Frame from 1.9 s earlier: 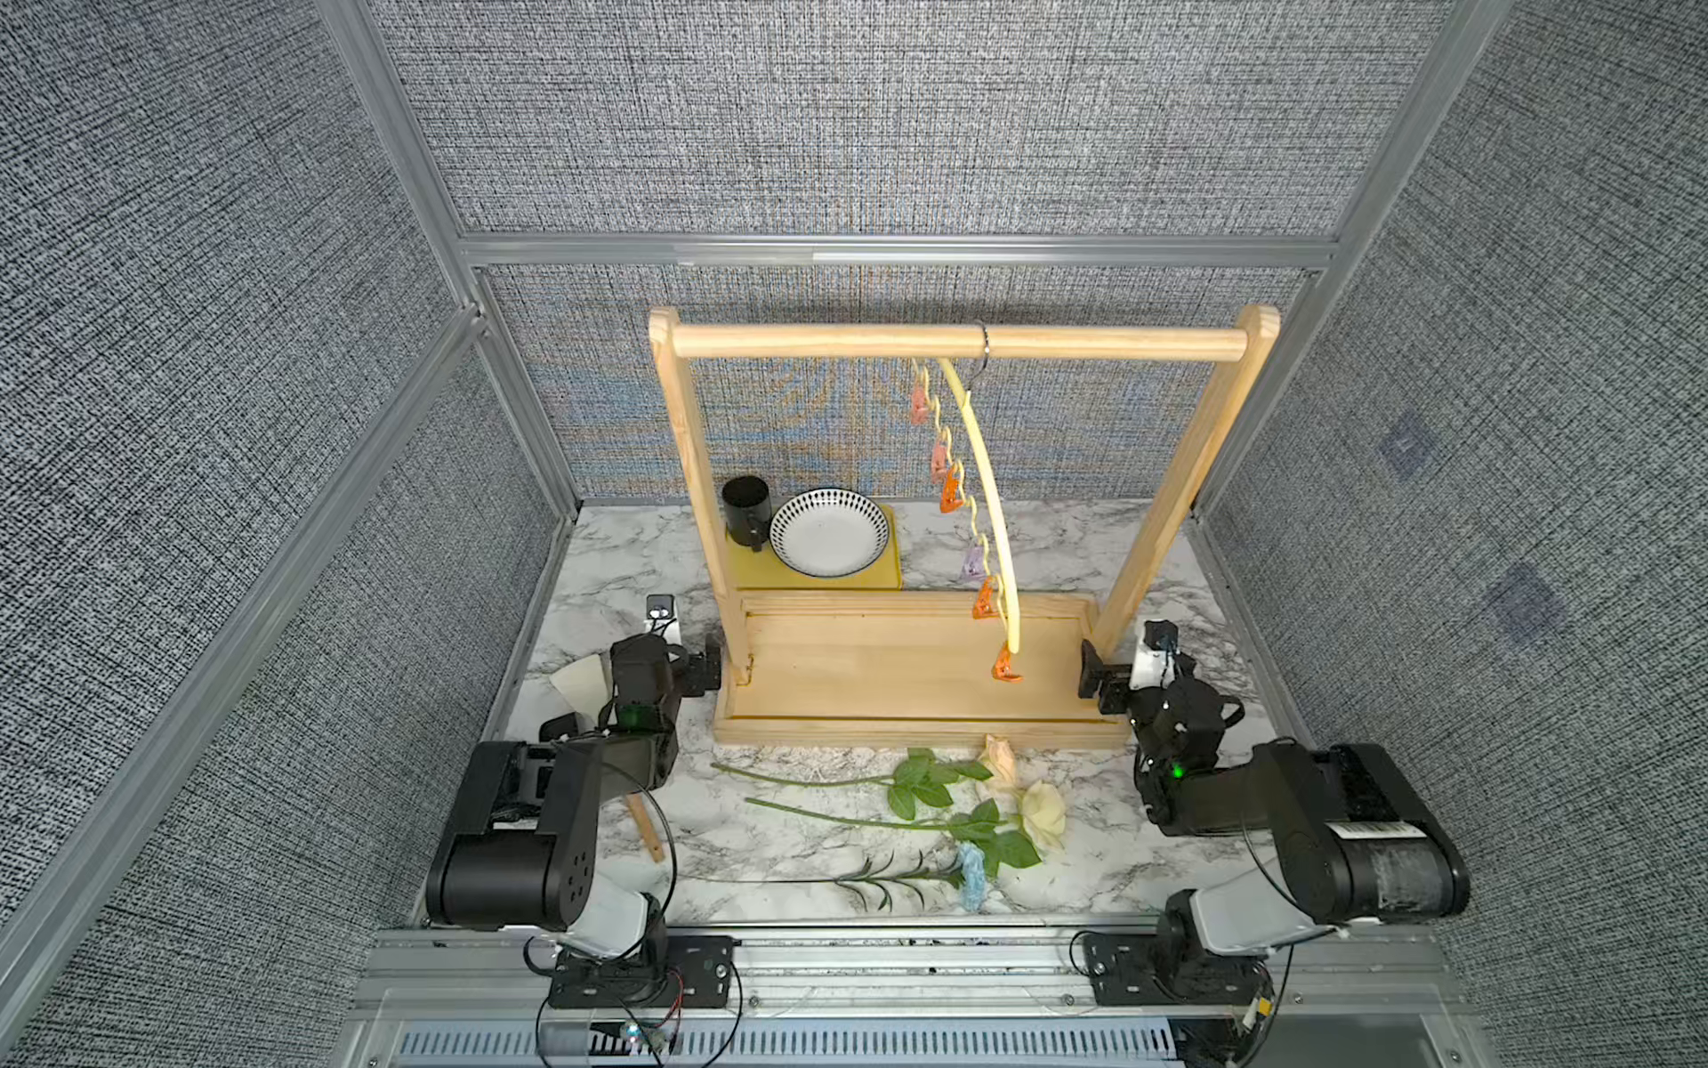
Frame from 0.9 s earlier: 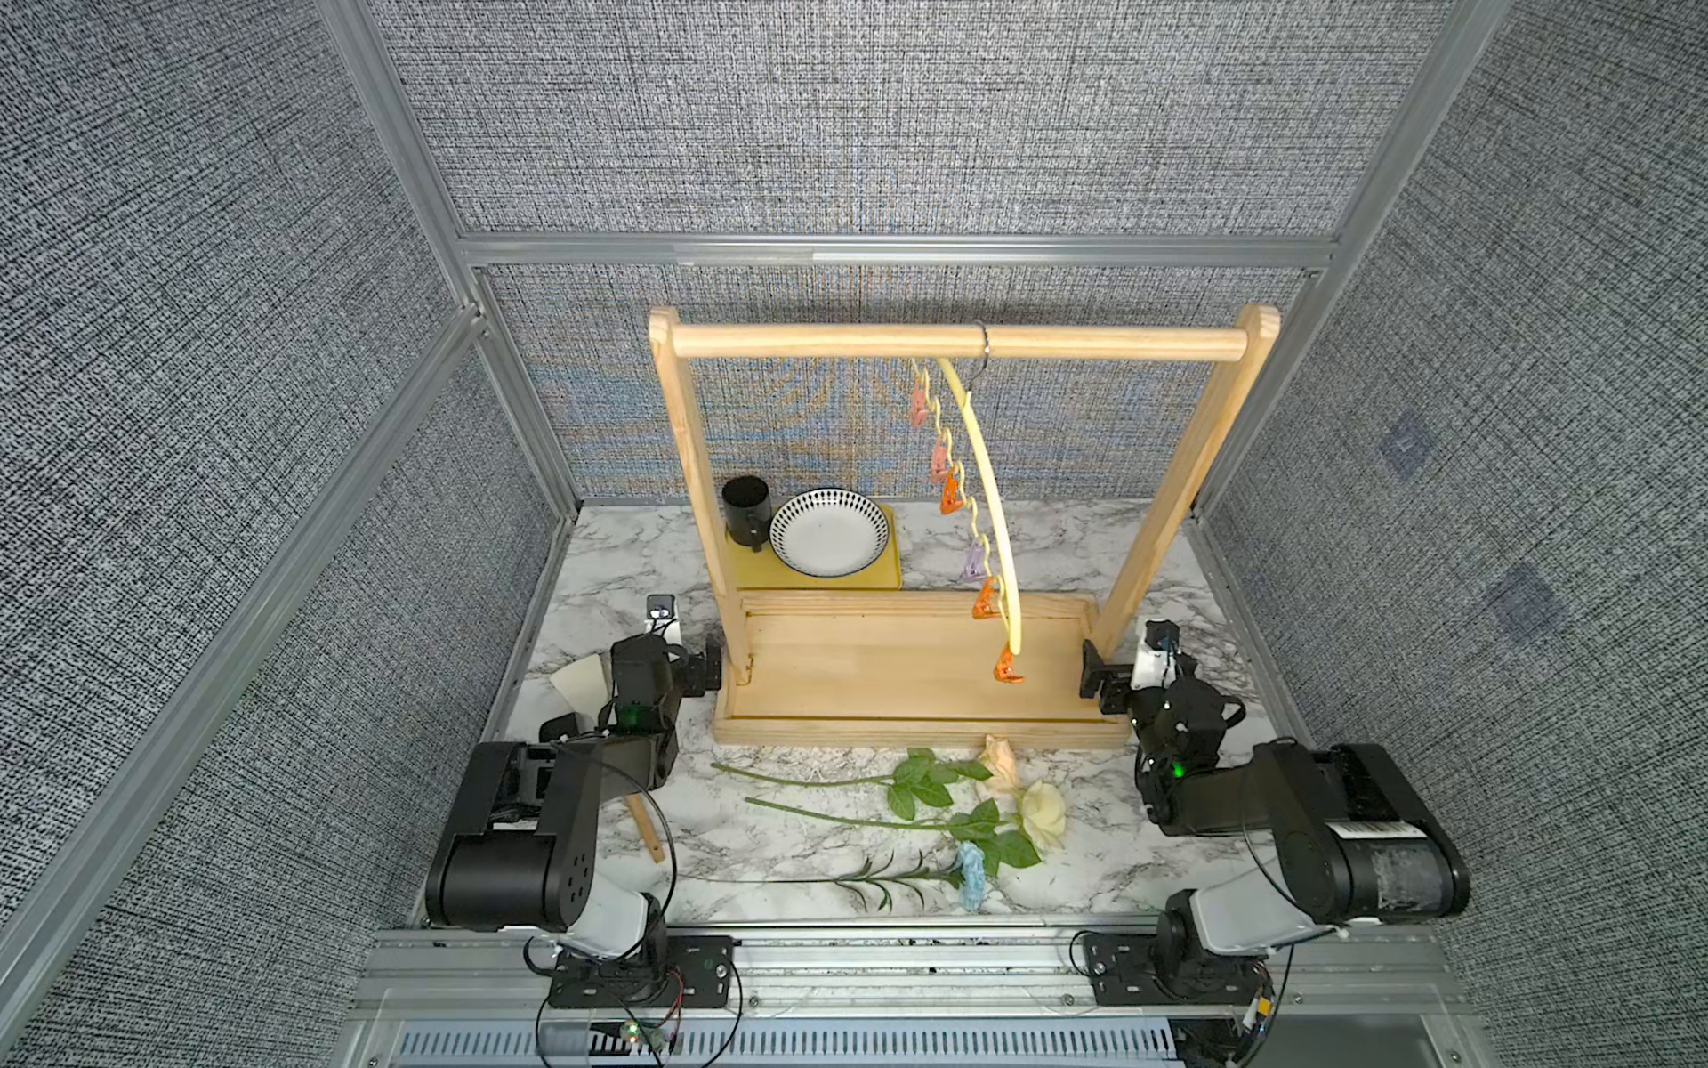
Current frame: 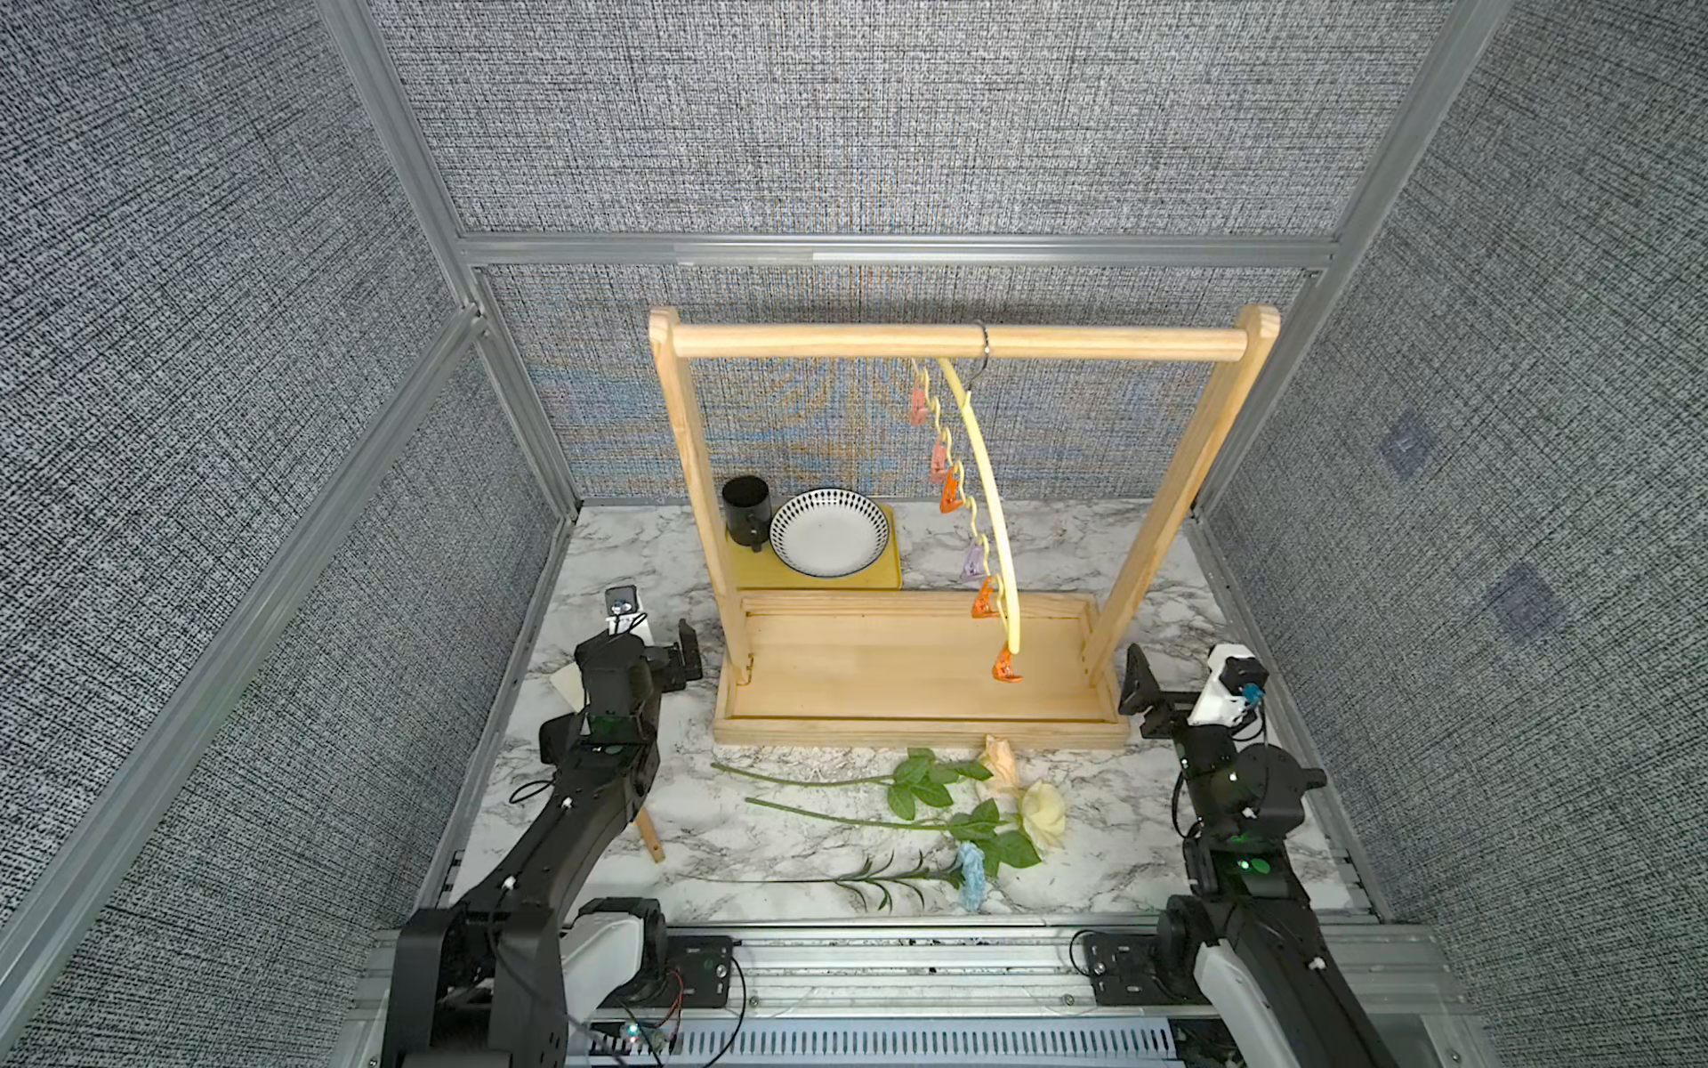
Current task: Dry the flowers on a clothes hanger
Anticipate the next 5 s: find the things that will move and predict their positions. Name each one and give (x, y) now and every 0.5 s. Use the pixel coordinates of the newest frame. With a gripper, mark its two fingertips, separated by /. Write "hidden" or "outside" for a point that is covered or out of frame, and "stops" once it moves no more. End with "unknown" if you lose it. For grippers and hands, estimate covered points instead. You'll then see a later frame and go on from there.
blue carnation: (897, 878) (897, 878) (897, 878) (897, 878) (897, 878) (897, 878) (897, 878) (884, 871) (875, 863) (877, 864) (876, 837)
robot's left gripper: (610, 634)/(682, 623) (562, 690)/(629, 646) (583, 780)/(639, 722) (665, 858)/(709, 803) (697, 857)/(740, 803) (692, 830)/(736, 776) (673, 826)/(718, 769) (661, 832)/(704, 772) (652, 841)/(694, 779) (620, 811)/(665, 747) (562, 765)/(617, 698)
robot's right gripper: (1132, 646)/(1206, 649) (1042, 715)/(1098, 669) (979, 773)/(1002, 706) (936, 843)/(933, 766) (924, 902)/(901, 824) (911, 876)/(900, 794) (910, 869)/(903, 798) (920, 905)/(907, 858) (915, 886)/(907, 859) (915, 876)/(912, 862) (904, 853)/(903, 849)

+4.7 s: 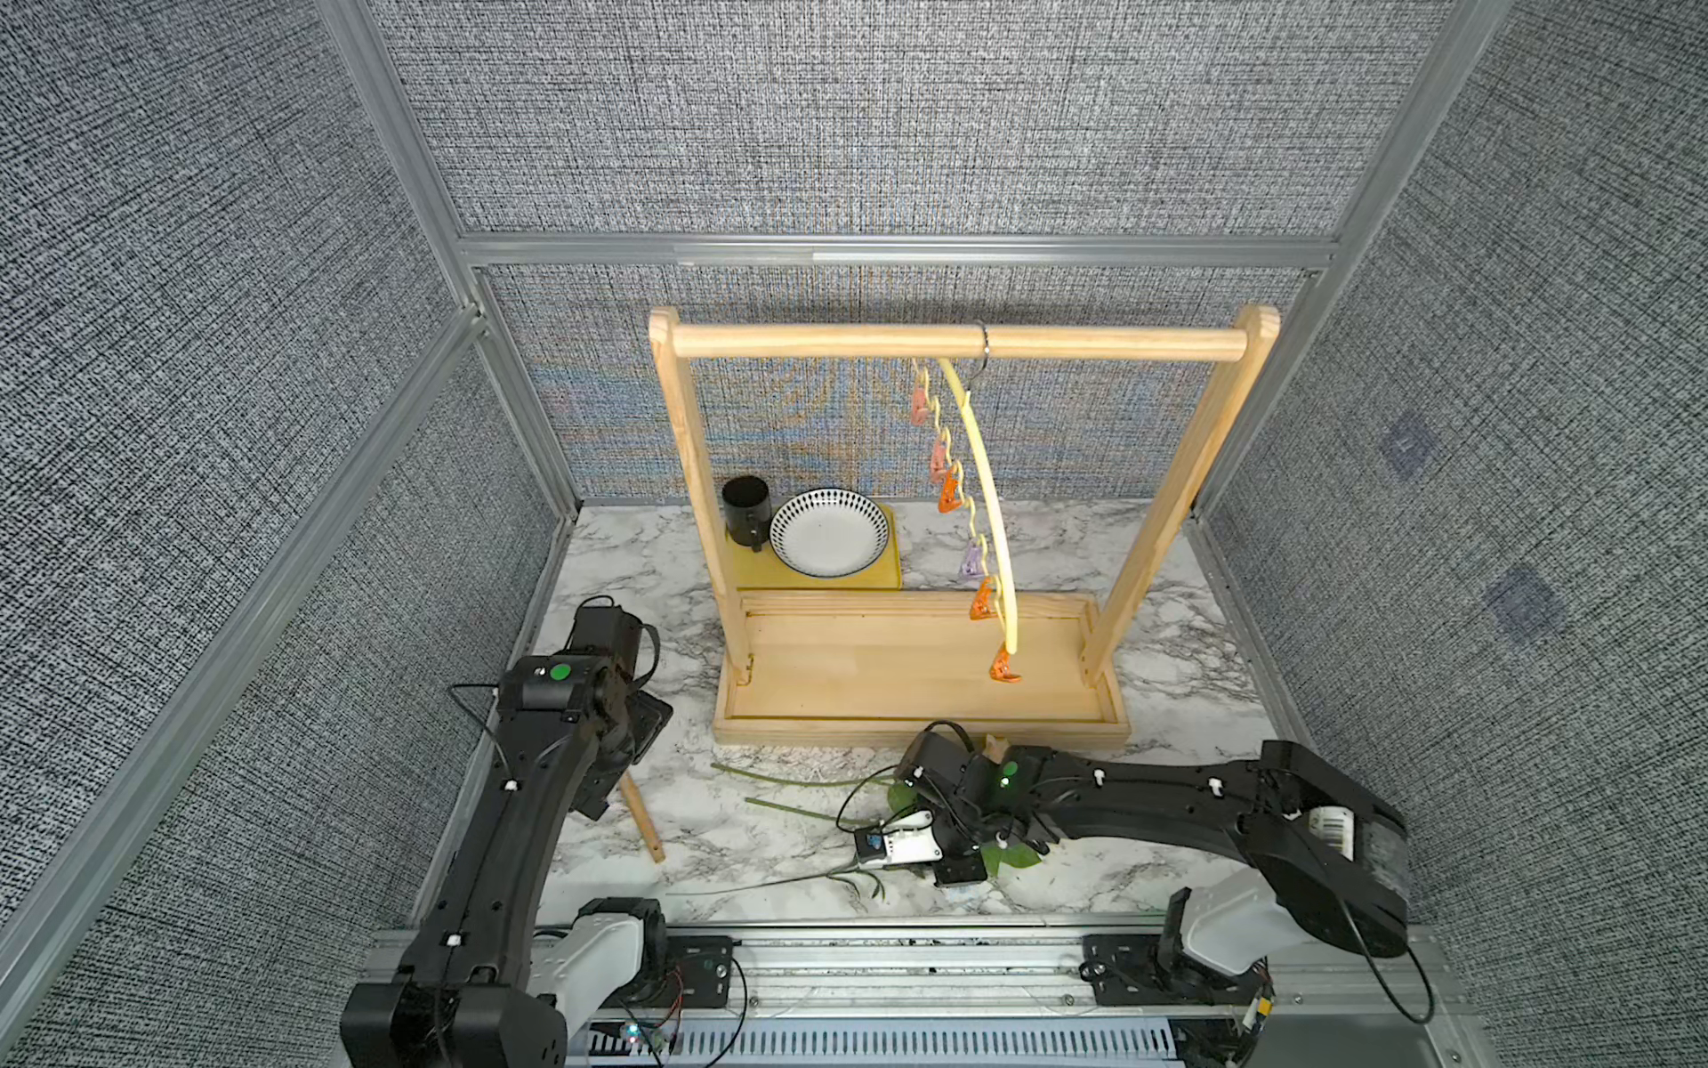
blue carnation: (878, 865) (875, 823) (886, 772) (920, 715) (932, 688) (923, 685) (913, 675) (874, 665) (852, 670) (831, 642) (815, 611)
robot's left gripper: (598, 799)/(645, 733) (567, 721)/(629, 660) (592, 586)/(670, 566) (718, 496)/(770, 524) (842, 548)/(867, 584) (897, 572)/(909, 589) (899, 581)/(900, 584) (865, 596)/(867, 600) (855, 606)/(857, 610) (834, 573)/(837, 576) (804, 532)/(807, 534)
robot's right gripper: (913, 870)/(911, 863) (899, 839)/(899, 835) (903, 786)/(904, 783) (942, 736)/(943, 733) (937, 704)/(939, 701) (929, 702)/(930, 700) (923, 725)/(943, 682) (921, 810)/(936, 722) (951, 797)/(977, 719) (1014, 719)/(1058, 672) (1013, 626)/(1038, 588)

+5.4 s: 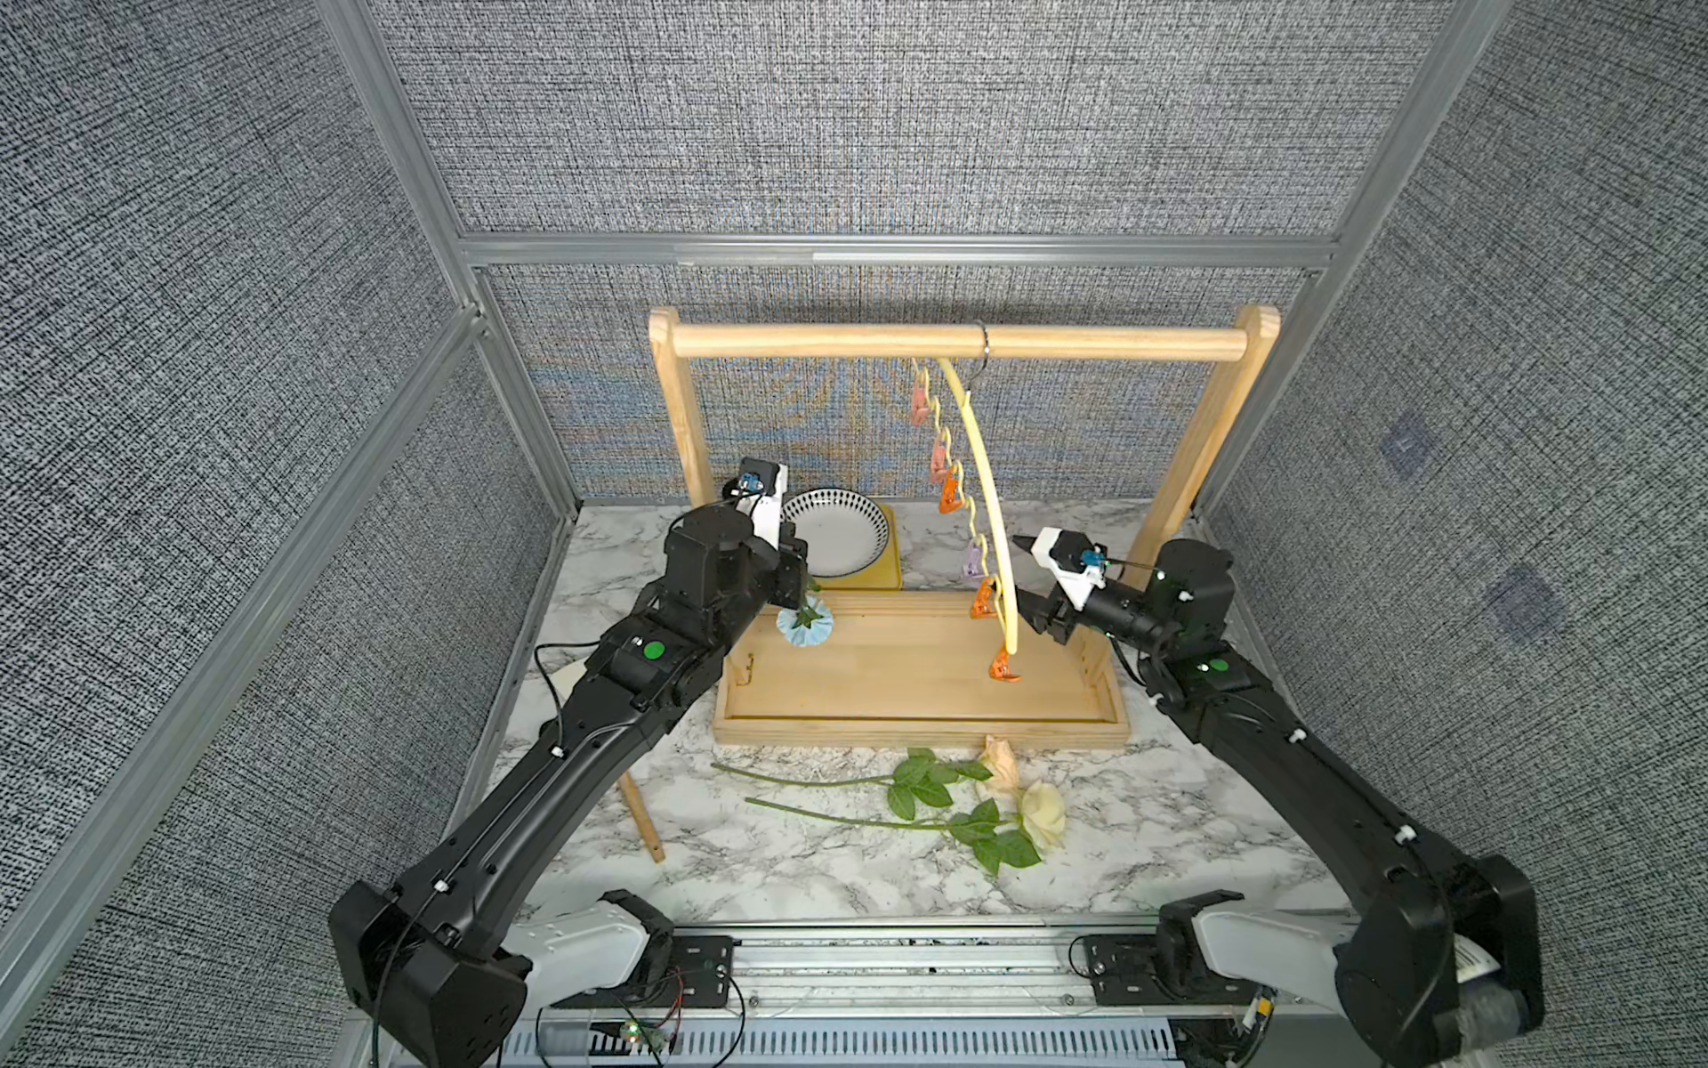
blue carnation: (803, 603) (811, 609) (817, 614) (842, 606) (859, 606) (866, 606) (869, 606) (871, 606) (883, 593) (904, 576) (917, 570)
robot's left gripper: (788, 527)/(792, 528) (792, 530)/(796, 531) (795, 533)/(799, 534) (822, 529)/(826, 530) (845, 530)/(848, 531) (855, 535)/(858, 536) (858, 533)/(861, 534) (859, 531)/(862, 532) (852, 517)/(855, 518) (857, 502)/(860, 503) (867, 499)/(869, 500)
robot's right gripper: (990, 580)/(1014, 541) (959, 532)/(978, 488) (935, 523)/(943, 480) (934, 527)/(936, 487) (940, 539)/(939, 493) (948, 533)/(947, 488) (944, 525)/(942, 493) (938, 518)/(936, 488) (933, 517)/(930, 495) (918, 516)/(915, 500) (907, 510)/(906, 494)

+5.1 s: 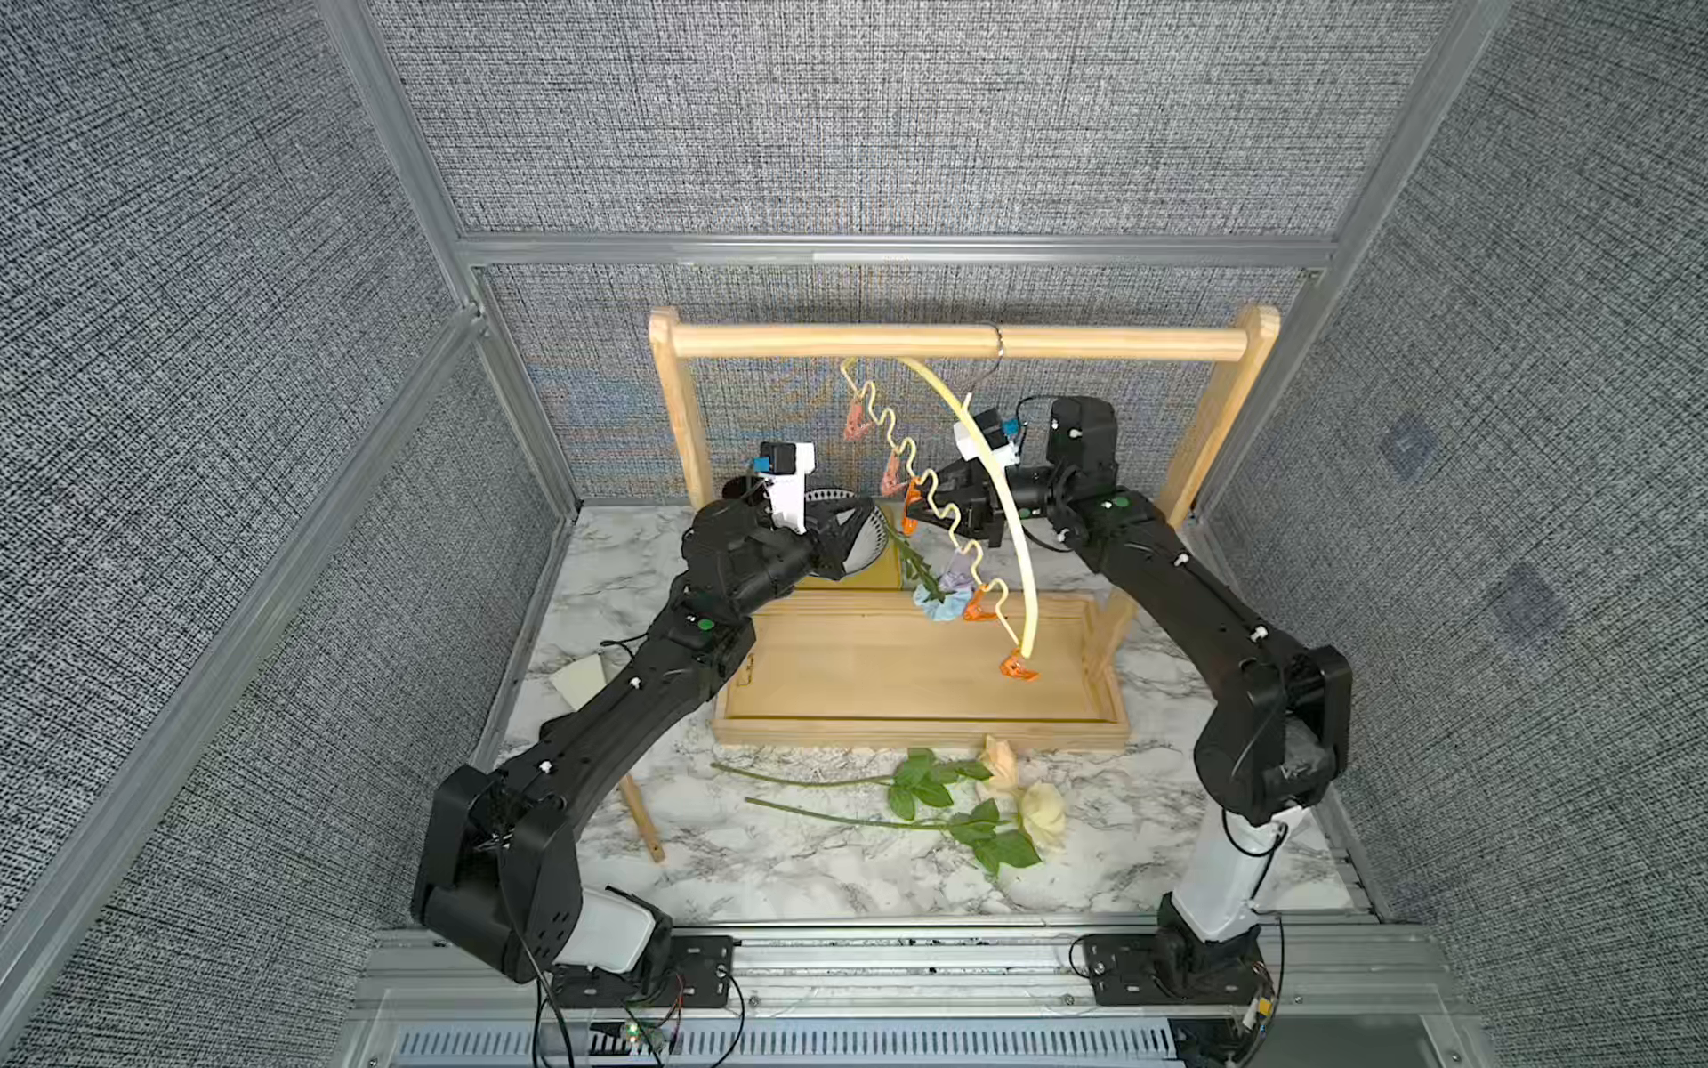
yellow hanger with clips: (961, 502) (960, 502) (955, 505) (955, 502) (955, 502) (942, 515) (925, 511) (949, 512) (970, 508) stops
robot's right gripper: (907, 509)/(905, 494) (904, 508)/(903, 493) (901, 502)/(901, 489) (901, 501)/(901, 488) (900, 502)/(899, 489) (898, 508)/(897, 485) (901, 521)/(901, 490) (909, 530)/(912, 494) (927, 542)/(931, 503) (940, 552)/(948, 511) (948, 564)/(964, 519)

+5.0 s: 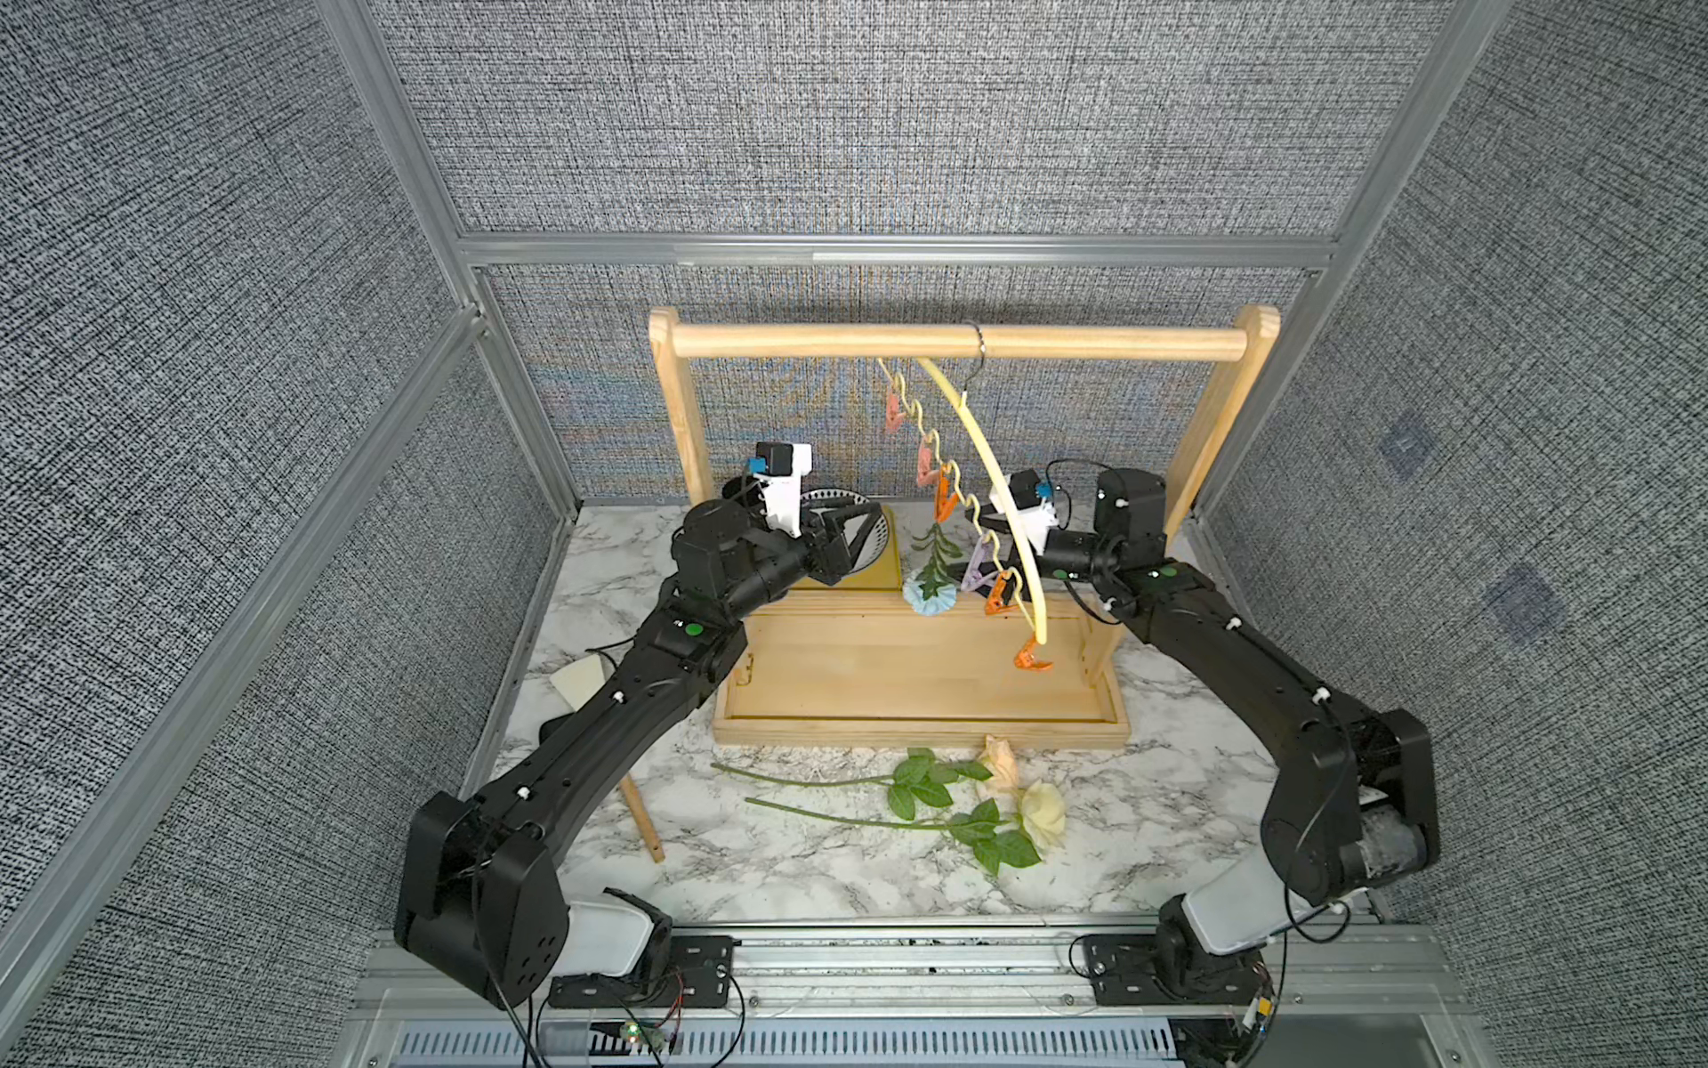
white rose: (955, 825) (955, 825) (955, 825) (955, 825) (955, 825) (955, 825) (955, 825) (955, 826) (955, 831) (941, 825) (901, 792)
robot's left gripper: (853, 501)/(878, 508) (842, 520)/(870, 529) (795, 578)/(836, 579) (709, 641)/(777, 620) (633, 676)/(699, 634) (622, 686)/(682, 638) (610, 701)/(668, 648) (602, 711)/(660, 657) (599, 712)/(658, 658) (594, 721)/(655, 667) (579, 674)/(646, 626)
robot's right gripper: (948, 568)/(967, 516) (963, 600)/(992, 548) (997, 647)/(1044, 605) (1070, 655)/(1136, 647) (1032, 756)/(1066, 691) (1020, 841)/(1017, 778) (970, 852)/(965, 819) (979, 846)/(975, 817) (973, 845)/(970, 828) (966, 837)/(965, 832) (925, 808)/(925, 805)

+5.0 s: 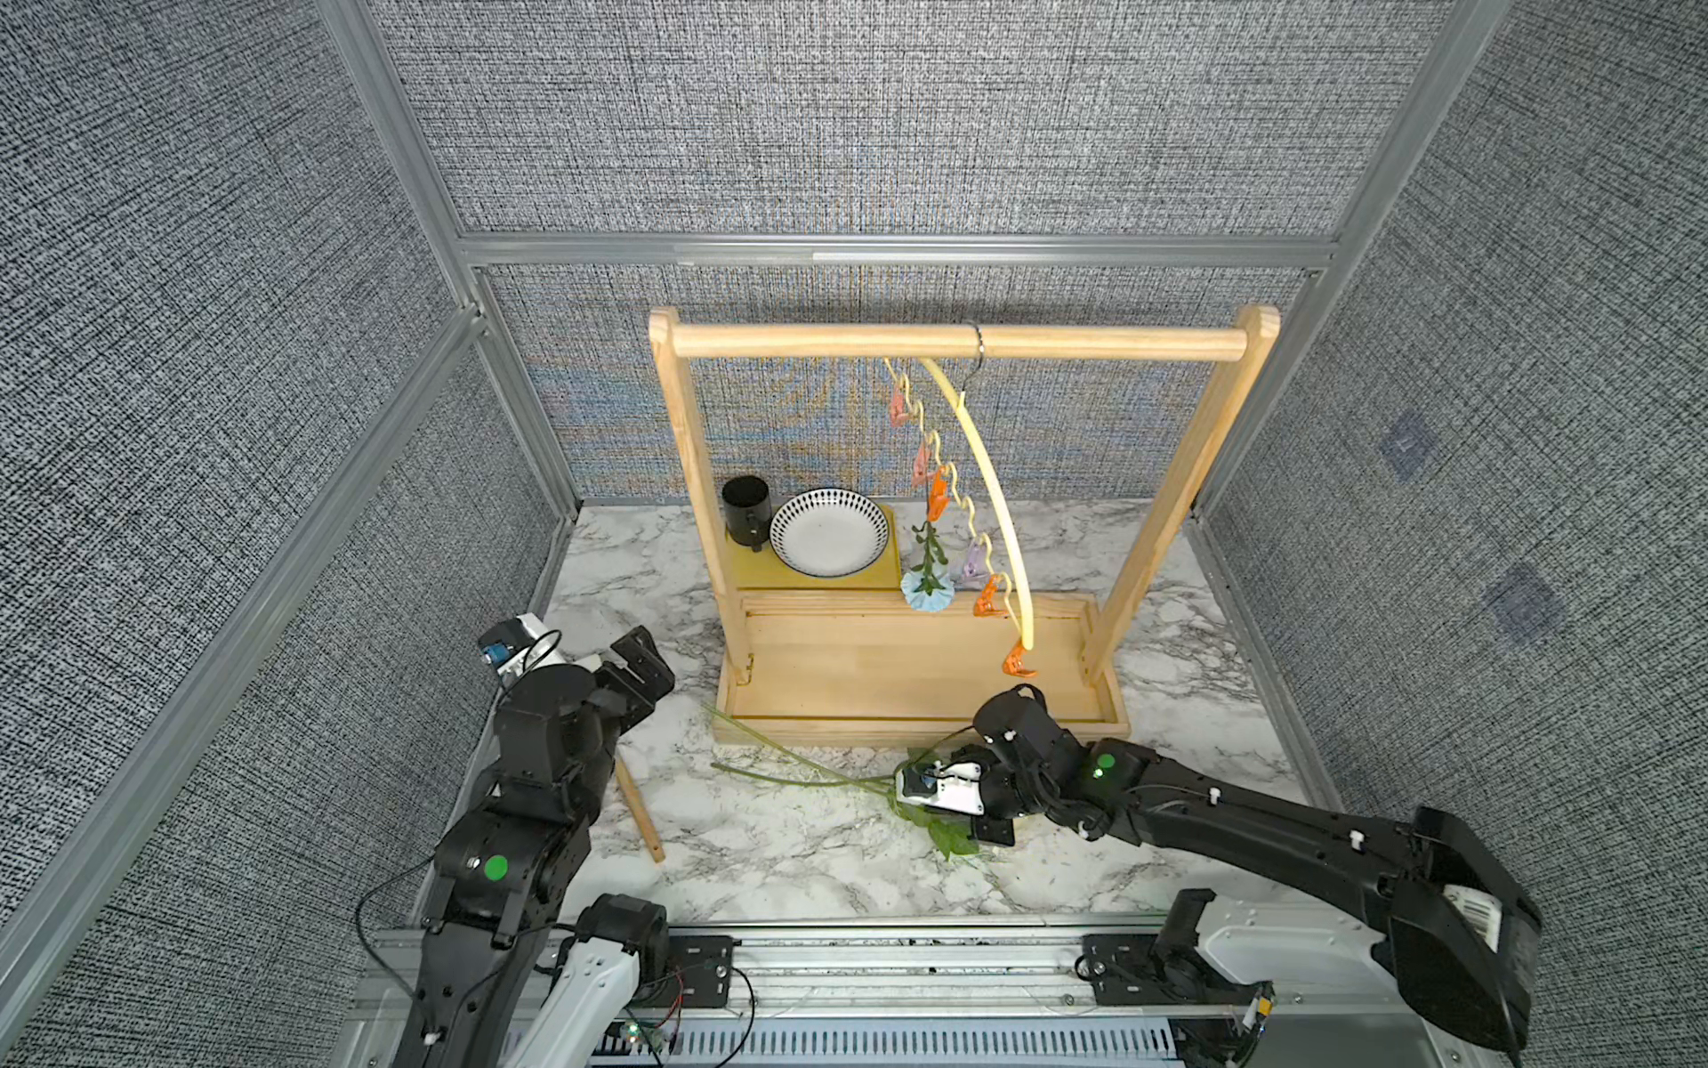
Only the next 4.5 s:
white rose: (902, 796) (894, 741) (890, 729) (889, 720) (884, 710) (870, 691) (842, 652) (851, 643) (871, 638) (881, 625)
robot's left gripper: (579, 680)/(645, 631) (680, 601)/(742, 612) (803, 632)/(831, 675) (855, 651)/(865, 676) (865, 660)/(866, 664) (841, 629)/(844, 633) (824, 599)/(828, 602) (832, 583)/(836, 585) (847, 576)/(851, 579) (853, 563)/(857, 566)
robot's right gripper: (928, 810)/(927, 807) (913, 769)/(914, 766) (903, 754)/(903, 751) (900, 748)/(901, 745) (898, 748)/(901, 741) (926, 805)/(933, 760) (991, 757)/(1006, 694) (1055, 613)/(1077, 560) (1037, 574)/(1056, 533) (985, 589)/(993, 543)

